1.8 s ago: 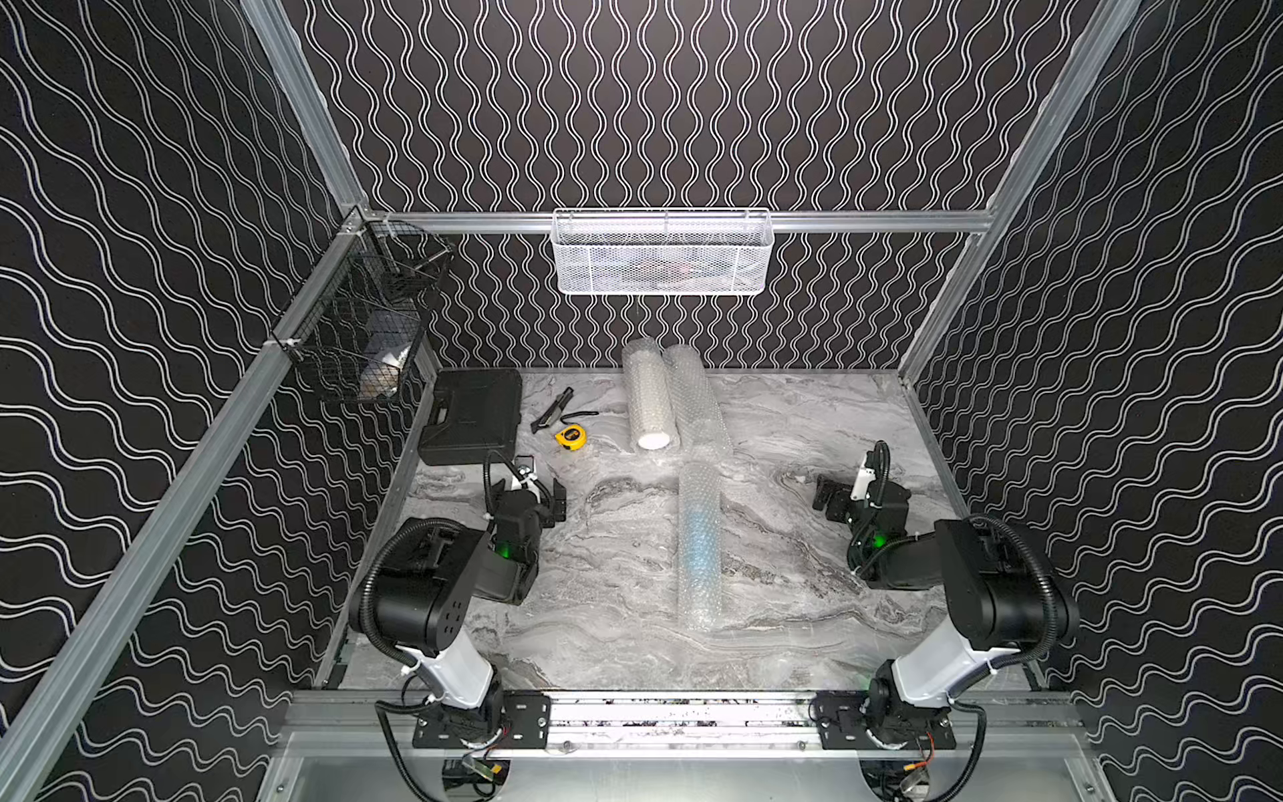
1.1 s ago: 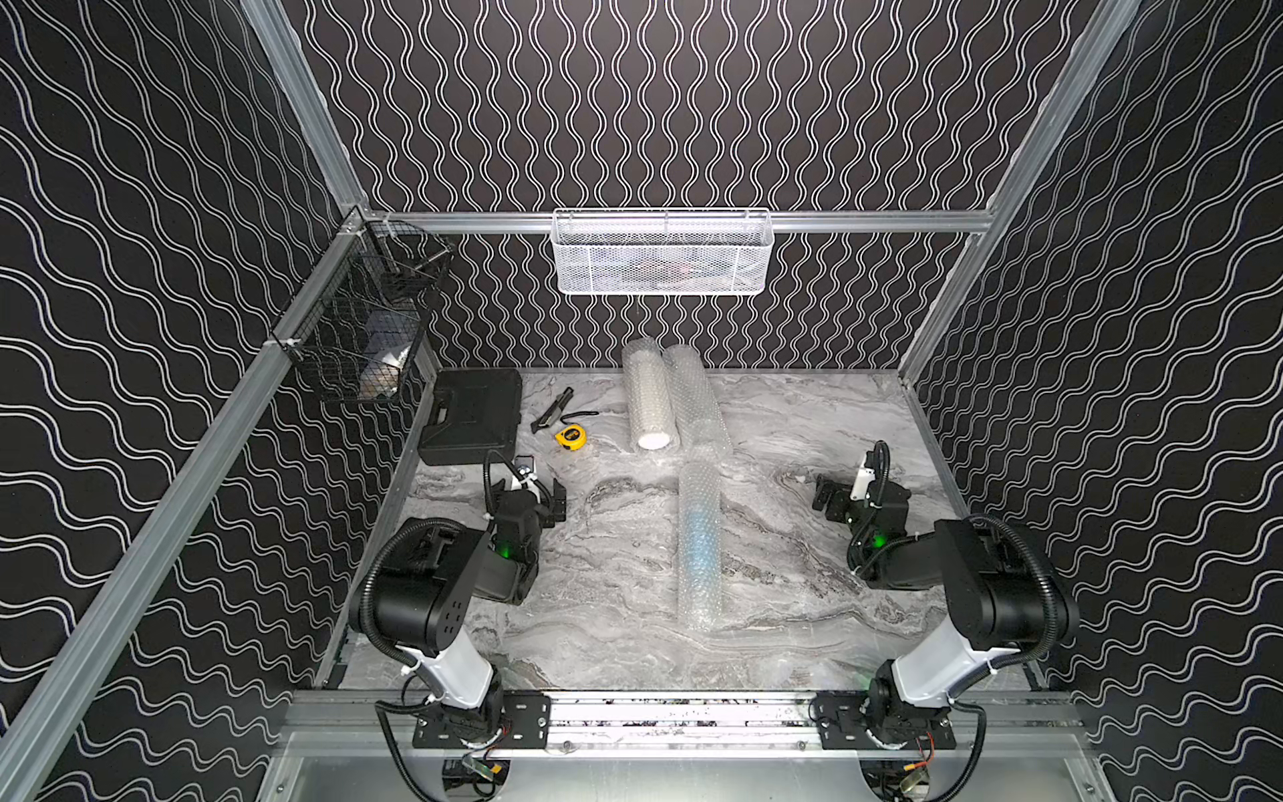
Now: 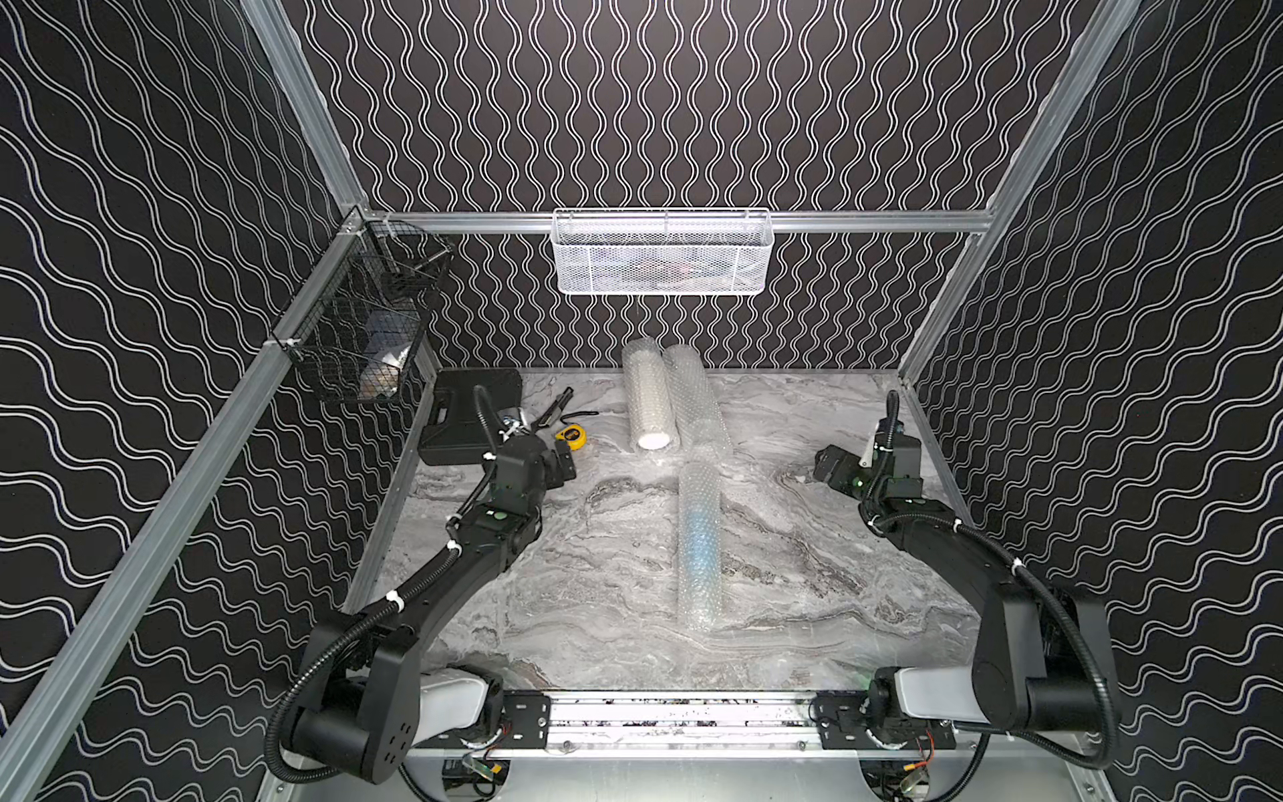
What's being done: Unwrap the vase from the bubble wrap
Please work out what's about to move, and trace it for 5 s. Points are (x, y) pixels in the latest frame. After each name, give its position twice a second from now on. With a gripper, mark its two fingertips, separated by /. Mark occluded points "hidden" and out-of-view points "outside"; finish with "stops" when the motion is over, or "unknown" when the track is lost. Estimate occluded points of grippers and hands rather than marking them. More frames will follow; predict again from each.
blue ribbed vase: (700, 539) (700, 539) (700, 539) (687, 537) (674, 534) (666, 530) (665, 531) (667, 538) (669, 546) stops
clear bubble wrap sheet: (700, 545) (700, 545) (700, 545) (688, 542) (676, 538) (666, 534) (664, 535) (666, 542) (669, 550) stops
robot's left gripper: (510, 454)/(561, 442) (645, 514)/(690, 525) (676, 532)/(717, 545) (675, 534)/(702, 541) (654, 534)/(677, 536) (638, 539)/(660, 540) (637, 540)/(659, 541) (645, 544)/(667, 545) (645, 558)/(670, 559) (645, 560)/(669, 561) (640, 559)/(658, 561)
robot's right gripper: (819, 456)/(862, 475) (749, 520)/(787, 532) (744, 539)/(776, 550) (739, 540)/(765, 551) (720, 539)/(740, 548) (699, 551)/(714, 556) (686, 546)/(700, 551) (684, 543)/(686, 543) (688, 540)/(689, 541) (691, 552)/(701, 555) (680, 551)/(688, 554)

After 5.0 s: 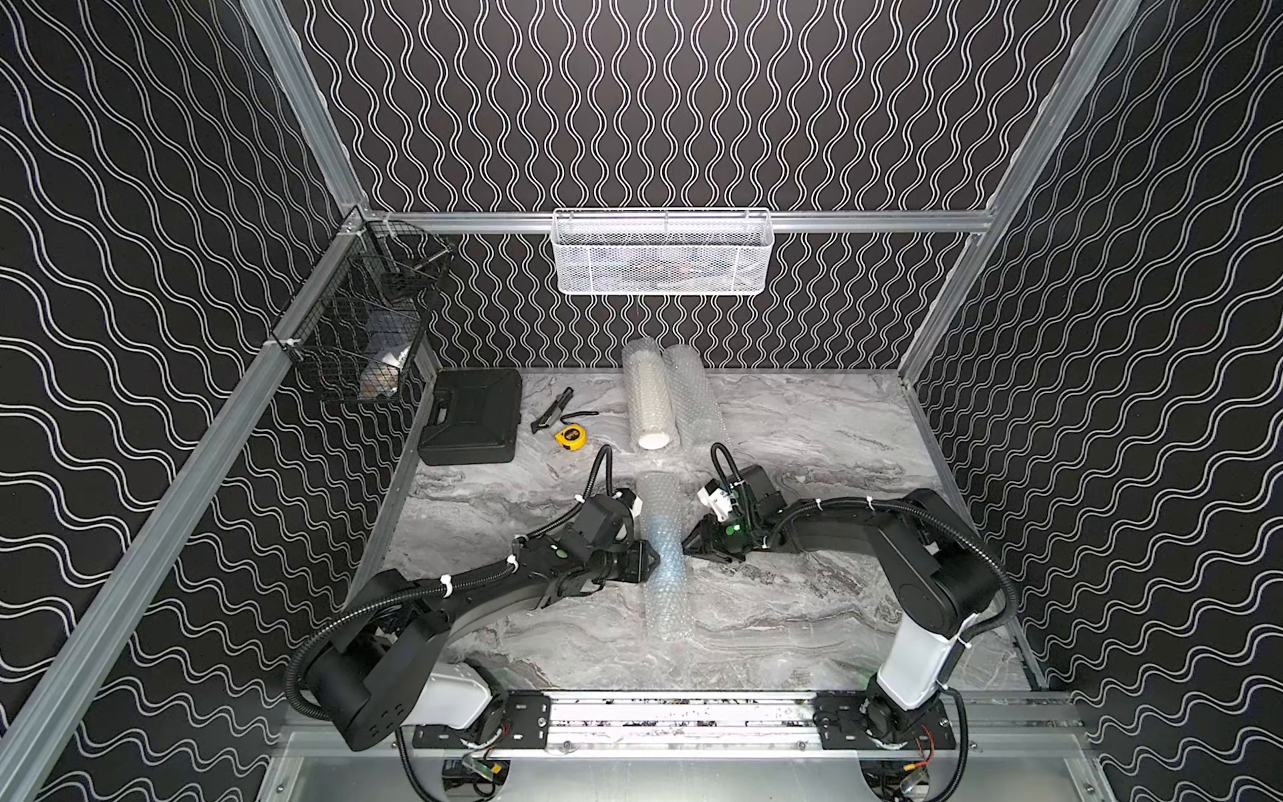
robot's right gripper: (680, 551)/(688, 554) (684, 546)/(685, 546) (685, 546)/(686, 547) (682, 553)/(688, 554) (676, 568)/(685, 569) (682, 573)/(683, 573) (683, 568)/(684, 568) (682, 569)/(686, 569) (674, 578)/(684, 577) (666, 583)/(677, 584) (666, 592)/(667, 592)

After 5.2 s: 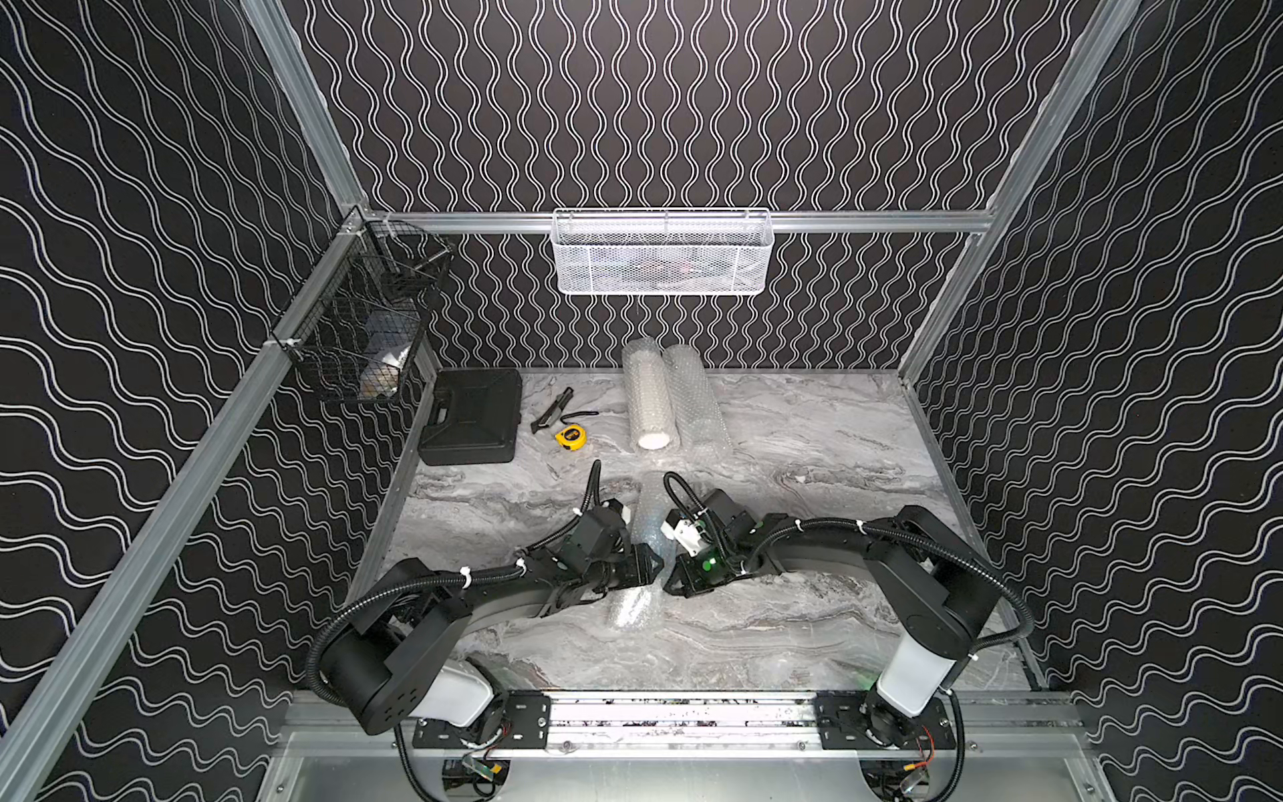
robot's right gripper: (667, 594)/(668, 593) (673, 595)/(676, 594) (677, 573)/(689, 573) (669, 558)/(686, 558) (667, 547)/(681, 548) (670, 537)/(680, 538) (671, 528)/(679, 529) (678, 522)/(680, 523) (679, 521)/(680, 522) (683, 524)/(684, 525) (673, 514)/(682, 520)

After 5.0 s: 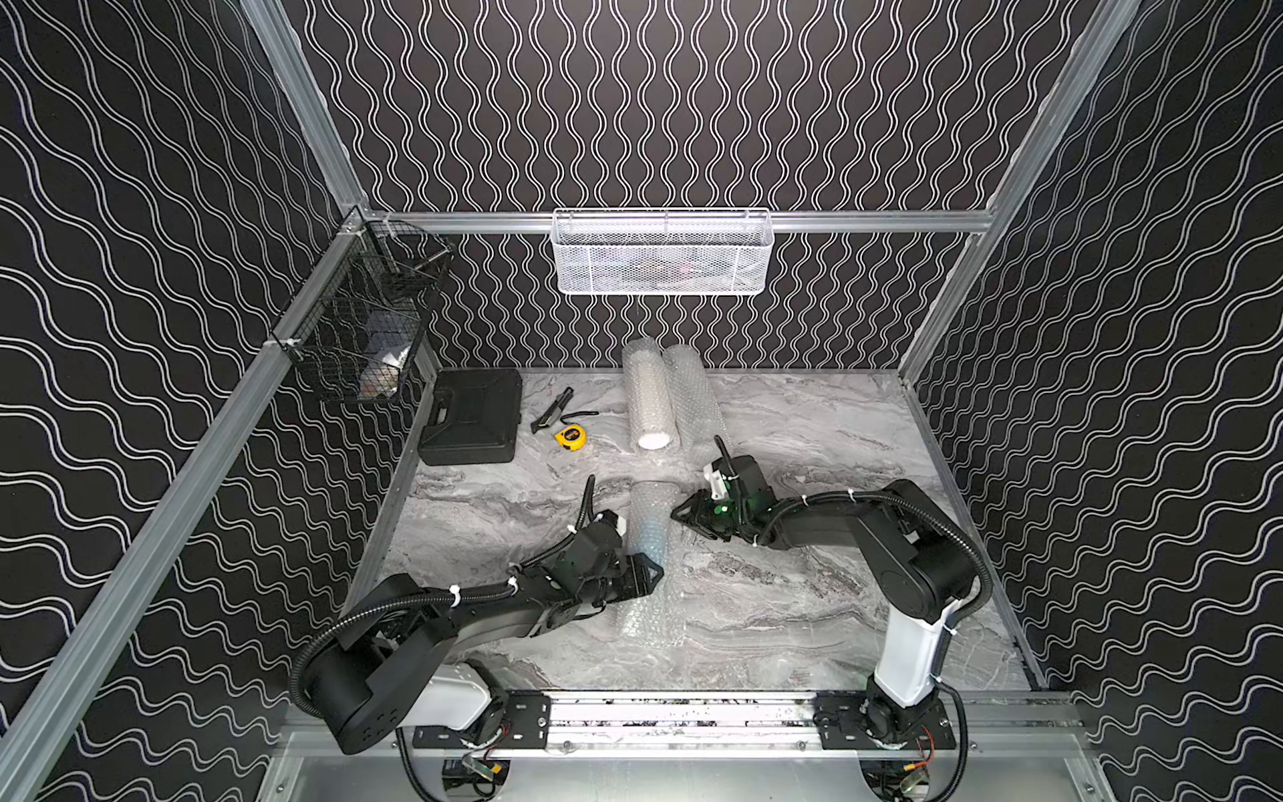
blue ribbed vase: (649, 557) (649, 557) (649, 559) (649, 559) (650, 559) (652, 558) (656, 552) (659, 546) (647, 542) (628, 538) (614, 535)
robot's left gripper: (637, 580)/(662, 574) (639, 581)/(664, 574) (637, 583)/(662, 577) (637, 584)/(661, 578) (637, 584)/(661, 578) (637, 576)/(664, 570) (631, 572)/(666, 566) (638, 576)/(669, 572) (626, 565)/(664, 560) (602, 563)/(643, 556) (579, 561)/(621, 553)
robot's right gripper: (673, 514)/(682, 520) (661, 514)/(675, 516) (680, 509)/(683, 510) (675, 509)/(686, 513) (666, 537)/(677, 541) (675, 538)/(676, 538) (687, 536)/(688, 536) (689, 519)/(690, 519) (692, 503)/(693, 503) (699, 492)/(700, 492) (708, 486)/(709, 486)

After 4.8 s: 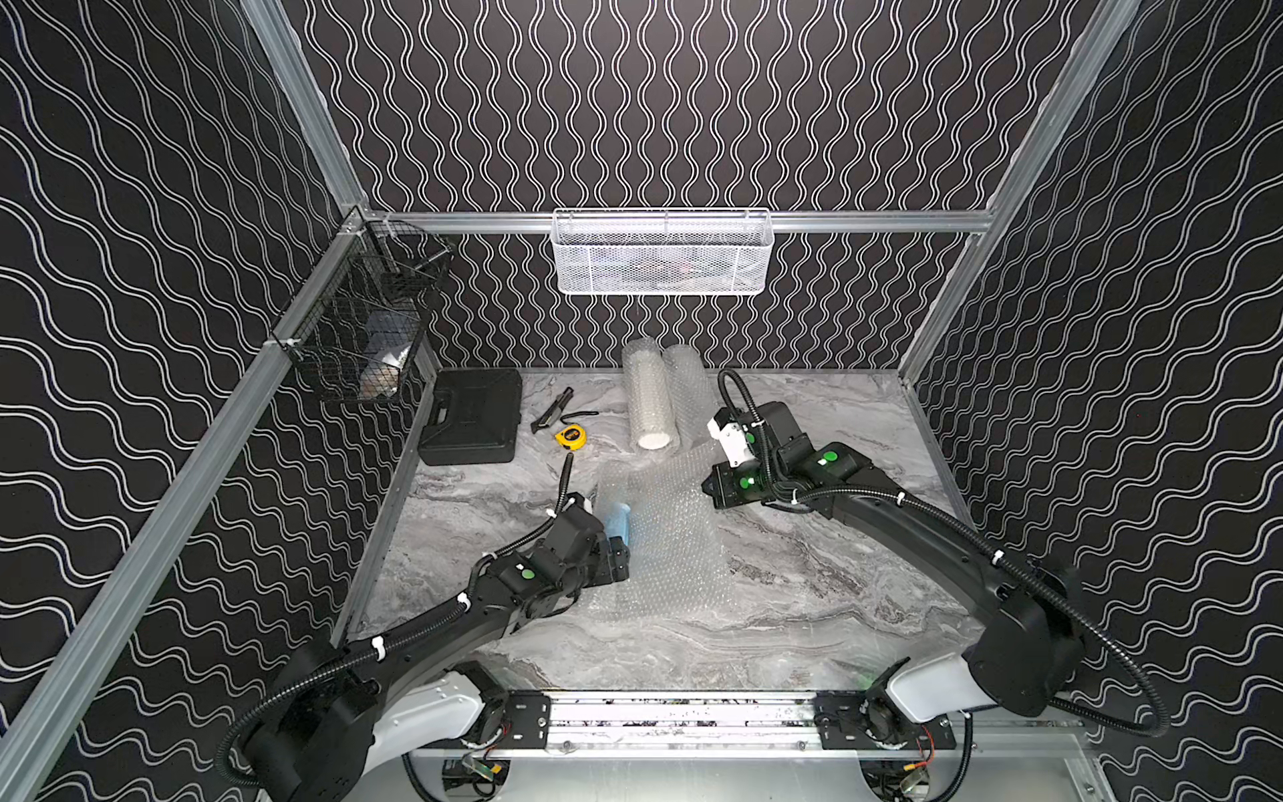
blue ribbed vase: (618, 535) (609, 535) (605, 536) (603, 537) (602, 537) (601, 537) (604, 534) (620, 517) (662, 509) (686, 513) (691, 513)
clear bubble wrap sheet: (660, 539) (656, 543) (646, 546) (638, 547) (636, 549) (635, 549) (642, 553) (651, 556) stops
robot's left gripper: (586, 560)/(628, 552) (572, 559)/(615, 552) (563, 517)/(613, 518) (576, 525)/(621, 533) (584, 539)/(624, 547) (587, 546)/(621, 553) (590, 545)/(619, 551) (599, 525)/(629, 530) (658, 518)/(683, 527) (681, 523)/(704, 535) (684, 524)/(706, 537)
robot's right gripper: (704, 487)/(705, 487) (711, 495)/(712, 494) (714, 508)/(715, 508) (715, 513)/(716, 513) (716, 515)/(717, 515) (717, 517)/(718, 517) (716, 511)/(741, 508) (730, 504)/(761, 506) (696, 490)/(715, 496) (685, 478)/(697, 483) (687, 478)/(692, 480)

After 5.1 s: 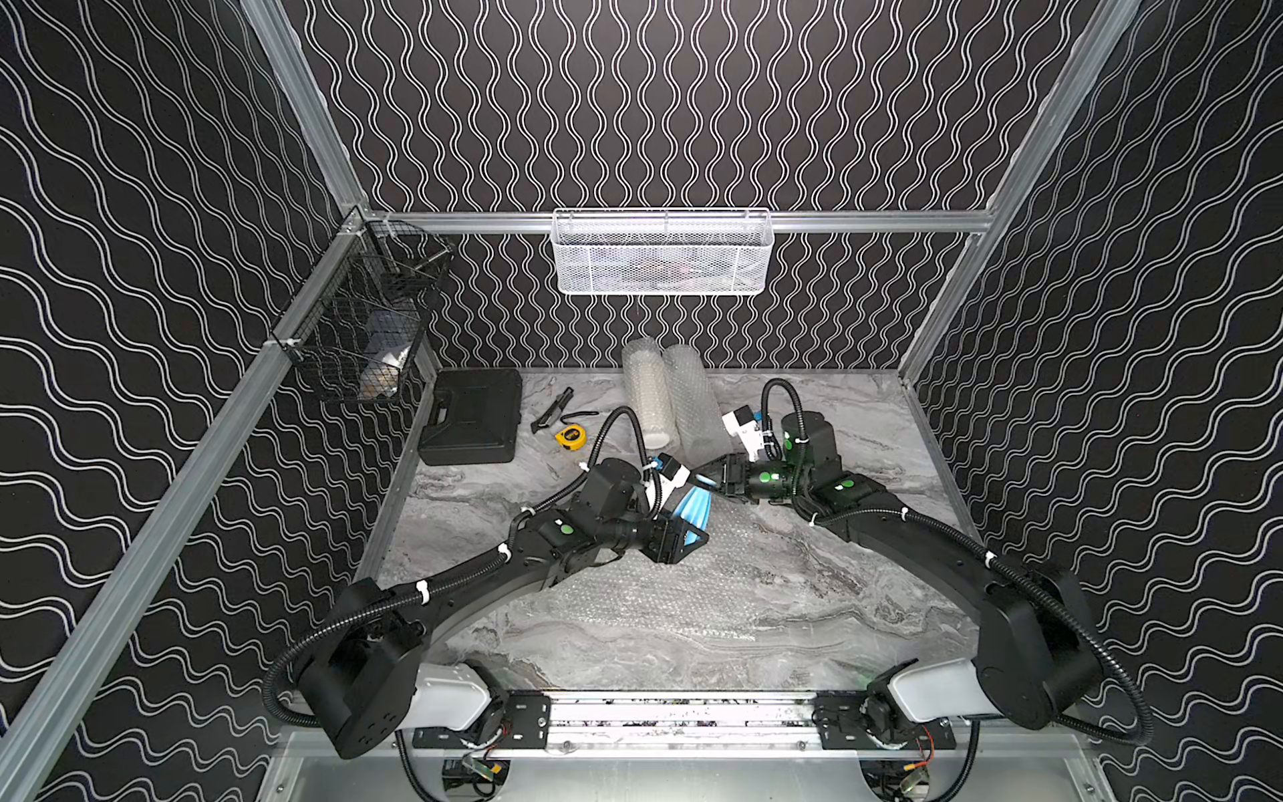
blue ribbed vase: (692, 513) (709, 504) (748, 481) (782, 451) (801, 424) (810, 406) stops
robot's left gripper: (684, 524)/(706, 537) (671, 517)/(707, 537) (614, 513)/(661, 528) (581, 525)/(630, 544) (578, 524)/(627, 543) (577, 523)/(626, 542) (576, 522)/(626, 542) (575, 522)/(625, 541) stops
robot's right gripper: (687, 478)/(692, 480) (708, 467)/(714, 471) (753, 445)/(762, 448) (789, 417)/(800, 420) (809, 393)/(820, 396) (818, 374)/(829, 376) (820, 375)/(832, 377) (816, 379)/(837, 383) (819, 369)/(857, 378) (810, 392)/(846, 405) (779, 482)/(808, 496)

